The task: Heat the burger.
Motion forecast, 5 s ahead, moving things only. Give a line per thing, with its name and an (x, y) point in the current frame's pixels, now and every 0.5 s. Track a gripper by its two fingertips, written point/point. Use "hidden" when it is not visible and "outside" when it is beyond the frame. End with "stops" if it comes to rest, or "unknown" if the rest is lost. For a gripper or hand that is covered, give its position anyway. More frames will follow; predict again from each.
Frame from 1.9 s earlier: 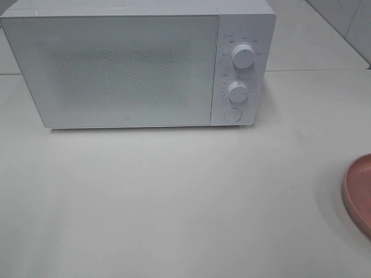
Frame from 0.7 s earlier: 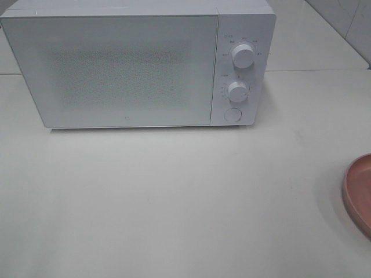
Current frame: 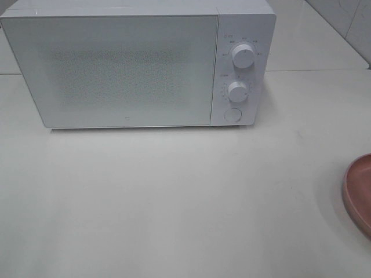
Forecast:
black robot gripper: outside (355, 76)/(361, 72) (321, 88)/(328, 84) (291, 98)/(297, 93) (268, 109)/(273, 104) (260, 115)/(266, 109) (264, 119)/(270, 113) (270, 129)/(275, 123) (267, 148)/(271, 142) (260, 153)/(264, 148) (249, 137)/(253, 132)

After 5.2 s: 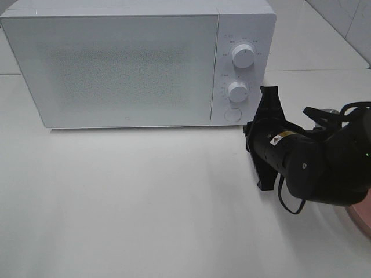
white microwave door: (118, 72) (118, 72) (118, 72) (118, 72) (115, 76) (98, 95) (81, 114) (65, 131) (58, 133) stops
black robot gripper: (245, 131)/(249, 125) (235, 120)/(238, 115) (228, 116)/(232, 111) (230, 115)/(233, 110) (231, 114)/(234, 109) (230, 114)/(233, 109) (230, 114)/(233, 109) (230, 115)/(233, 110) (230, 125)/(233, 120) (229, 143)/(233, 139) (241, 169)/(252, 167)

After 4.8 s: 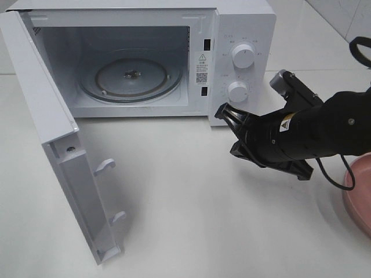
black robot gripper: (231, 152)/(236, 148) (255, 195)/(277, 194) (299, 202)/(324, 199) (327, 203)/(353, 199) (334, 205)/(358, 199) (330, 216)/(353, 206) (323, 224)/(347, 211) (335, 221)/(352, 209) (347, 218)/(357, 208) (357, 213)/(363, 204) (366, 208)/(370, 200)

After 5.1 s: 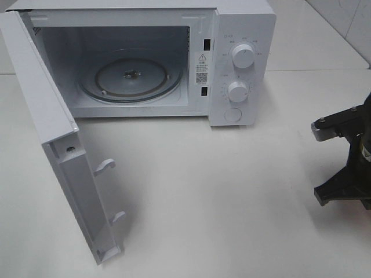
pink plate: hidden hidden hidden (370, 185) (370, 186) (361, 190) (344, 195) (323, 185) (295, 178) (275, 177) (255, 168)
burger: hidden hidden hidden hidden (370, 163) (361, 168) (343, 174) (320, 158) (284, 147) (257, 147) (236, 139)
black robot gripper: (368, 207)/(370, 199) (370, 214)/(370, 205) (370, 218)/(370, 209) (370, 222)/(370, 213) (370, 227)/(370, 217) (363, 232)/(366, 223) (353, 237)/(357, 228) (341, 227)/(345, 218) (320, 219)/(323, 210) (304, 217)/(307, 208) (290, 204)/(292, 195)

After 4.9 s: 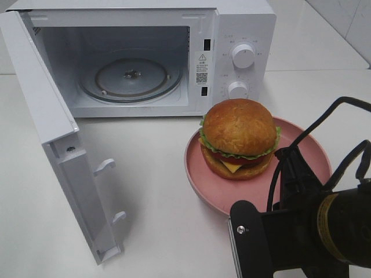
pink plate: (257, 168) (247, 166) (233, 147) (211, 145) (199, 138) (180, 130) (158, 119) (145, 109) (140, 103) (132, 94) (131, 82)
burger: (239, 139) (226, 139) (212, 120) (191, 120) (181, 113) (166, 105) (146, 95) (134, 85) (130, 79) (122, 72) (123, 58)
black robot gripper: (291, 205)/(294, 196) (283, 199)/(286, 191) (272, 177)/(275, 168) (255, 173)/(258, 164) (242, 164)/(245, 156) (223, 154)/(226, 146) (198, 140)/(201, 133) (182, 127)/(185, 120) (174, 120)/(177, 113) (163, 111)/(165, 105) (158, 98)/(159, 93)

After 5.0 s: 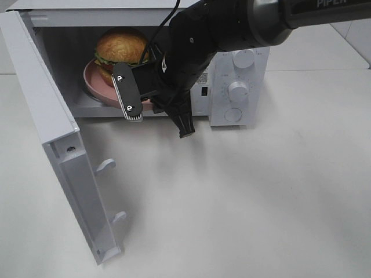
black robot gripper: (158, 98)/(159, 93) (157, 95)/(159, 89) (157, 94)/(159, 88) (154, 100)/(155, 94) (150, 100)/(152, 89) (150, 102)/(152, 87) (151, 106)/(153, 87) (162, 116)/(166, 100) (183, 140)/(189, 123) (200, 155)/(210, 141) (243, 167)/(256, 154)

